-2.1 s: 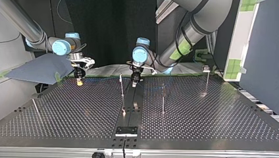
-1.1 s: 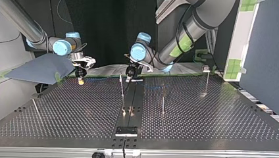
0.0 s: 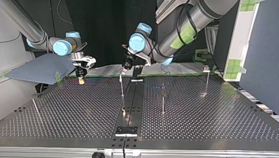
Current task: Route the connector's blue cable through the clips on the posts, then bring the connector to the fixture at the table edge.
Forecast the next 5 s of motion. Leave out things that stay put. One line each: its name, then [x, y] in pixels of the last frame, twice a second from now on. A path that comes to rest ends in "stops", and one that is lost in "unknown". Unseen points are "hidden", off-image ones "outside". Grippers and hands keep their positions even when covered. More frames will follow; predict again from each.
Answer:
robot's left gripper: [124, 71] [123, 70] [123, 70] [123, 70] [125, 68] [126, 66] [128, 64] [134, 59] [145, 53] [152, 44] [157, 39]

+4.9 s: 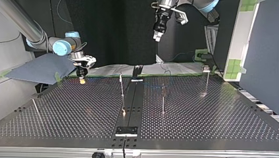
yellow connector: [82, 82] [82, 82] [72, 85] [57, 90] [38, 95] [29, 95] [29, 94] [29, 93] [30, 92] [30, 92] [33, 92]
thin blue cable: [142, 84] [142, 84] [138, 82] [132, 80] [123, 78] [118, 77] stops
robot's left gripper: [156, 39] [158, 42] [163, 41] [164, 41] [164, 42] stops
robot's right gripper: [84, 80] [83, 80] [73, 83] [60, 88] [38, 93] [34, 93] [32, 92] [32, 90] [32, 91] [32, 90] [35, 90]

